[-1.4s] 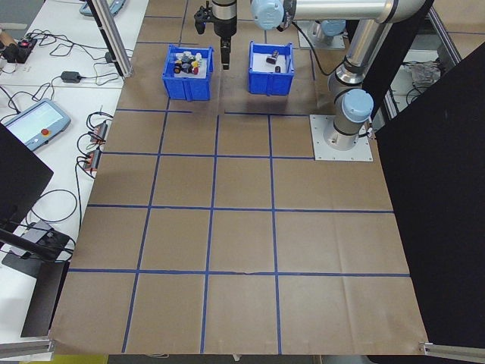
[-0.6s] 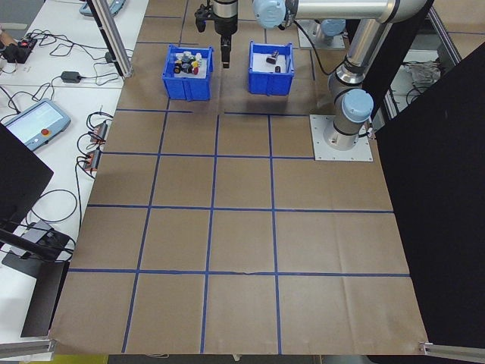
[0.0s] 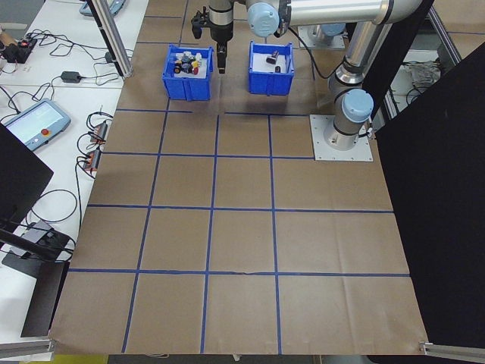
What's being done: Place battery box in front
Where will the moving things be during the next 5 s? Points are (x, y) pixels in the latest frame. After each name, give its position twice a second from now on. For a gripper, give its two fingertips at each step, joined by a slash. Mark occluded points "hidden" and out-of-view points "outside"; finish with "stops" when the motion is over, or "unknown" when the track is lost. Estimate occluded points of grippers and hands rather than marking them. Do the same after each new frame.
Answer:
right gripper: (222, 74)/(222, 68) (234, 65)/(233, 60) (247, 56)/(244, 52) (261, 52)/(257, 49) (276, 54)/(270, 52) (290, 56)/(282, 55) (291, 59)/(283, 59) (292, 62)/(285, 62) stops
left gripper: outside outside outside outside outside outside outside (199, 55)/(220, 58) (201, 60)/(218, 62) (203, 66)/(216, 67) (205, 68)/(213, 69)

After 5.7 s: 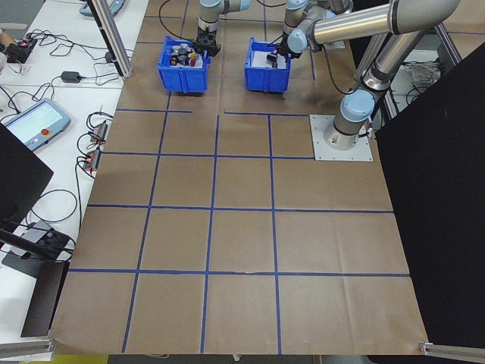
blue bin with batteries: (268, 65) (247, 70) (226, 74) (208, 72) (189, 67) (179, 63) stops
blue bin with colored buttons: (184, 65) (189, 44) (194, 23) (205, 12) (218, 6) (227, 3) (229, 5) (234, 11) (240, 18) (245, 25) (247, 35)
right gripper: (289, 61)/(286, 61) (269, 66)/(266, 66) (250, 71)/(247, 71) (231, 69)/(228, 69) (212, 65)/(209, 65) (202, 62)/(199, 62) stops
left gripper: (205, 61)/(208, 61) (209, 40)/(213, 40) (214, 18)/(218, 18) outside outside outside (247, 4)/(251, 4) (251, 9)/(255, 9) (257, 15)/(261, 15) (263, 22)/(267, 22) (265, 30)/(268, 30)

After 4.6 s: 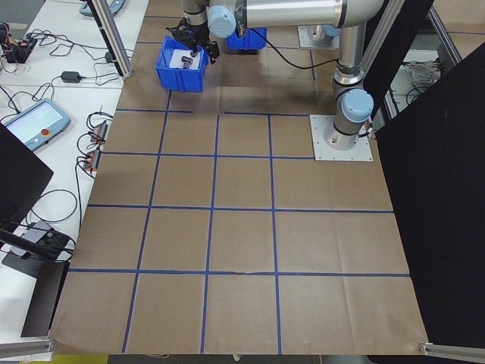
blue bin with colored buttons: (246, 27) (247, 36) (248, 45) (248, 52) (249, 57) (250, 60) stops
right gripper: (206, 62)/(199, 58) (203, 63)/(199, 58) (201, 64)/(200, 58) (202, 67)/(202, 61) (205, 70)/(204, 64) (207, 71)/(206, 65) (209, 70)/(208, 64) (211, 69)/(211, 63) stops
left gripper: (264, 23)/(268, 23) (265, 32)/(269, 32) (266, 41)/(270, 41) (266, 46)/(271, 46) (267, 51)/(271, 51) (266, 52)/(274, 52) (262, 49)/(277, 51) outside outside outside outside

